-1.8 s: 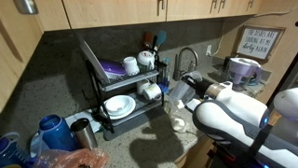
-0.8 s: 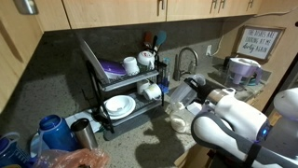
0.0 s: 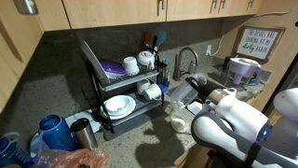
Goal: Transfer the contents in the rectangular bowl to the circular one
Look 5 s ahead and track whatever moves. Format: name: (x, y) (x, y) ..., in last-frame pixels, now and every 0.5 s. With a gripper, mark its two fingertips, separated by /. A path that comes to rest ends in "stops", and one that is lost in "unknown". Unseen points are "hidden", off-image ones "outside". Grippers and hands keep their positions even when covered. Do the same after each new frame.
clear rectangular plastic container: (188, 91) (186, 91) (185, 91) (186, 91) (186, 91) (186, 91) (186, 90) (185, 87) (183, 84) (183, 85) (182, 88)
gripper: (188, 79)/(187, 79) (187, 78)/(187, 78) (187, 78)/(187, 78) (188, 78)/(187, 78) (188, 78)/(188, 78) (188, 78)/(188, 78) (188, 78)/(188, 77) (187, 74)/(186, 73) (184, 70)/(184, 69) (183, 72)/(183, 71) (184, 74)/(184, 74)

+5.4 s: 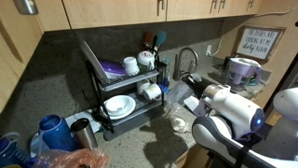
clear rectangular plastic container: (182, 91) (184, 91) (186, 92) (188, 92) (189, 87) (188, 84) (186, 89) (184, 90) (182, 88) (181, 87) (180, 86)
gripper: (184, 79)/(183, 78) (186, 79)/(186, 78) (189, 80)/(188, 79) (192, 79)/(191, 78) (194, 73)/(193, 72) (193, 70)/(192, 69) (190, 76)/(190, 75) (187, 78)/(186, 77) (186, 75)/(185, 75) (184, 73)/(183, 72) (182, 70)/(181, 69)

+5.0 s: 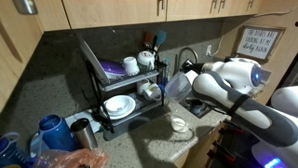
clear rectangular plastic container: (180, 86) (175, 89) (171, 95) (169, 100) (166, 106) (165, 112) (167, 120) (168, 127) (171, 136) (170, 145) (167, 151)
gripper: (182, 70)/(181, 69) (176, 72)/(176, 71) (170, 76)/(170, 76) (166, 82)/(165, 81) (162, 86)/(161, 86) (159, 92)/(158, 91) (156, 100)/(155, 100) (155, 108)/(154, 108) (153, 118)/(152, 118) (150, 127)/(149, 128) (146, 135)/(145, 135)

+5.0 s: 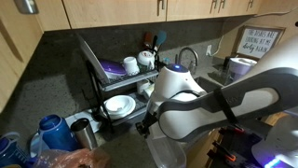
clear rectangular plastic container: (167, 151) (163, 153) (160, 152) (160, 151) (159, 152) hidden hidden hidden hidden (157, 151) (157, 151)
gripper: (146, 135)/(145, 135) (143, 137)/(142, 138) (141, 140)/(140, 140) (142, 142)/(141, 142) (142, 144)/(141, 145) (142, 148)/(142, 148) (142, 149)/(141, 149) (144, 146)/(138, 149) (146, 138)/(132, 146) (146, 130)/(131, 139) (157, 122)/(141, 130)

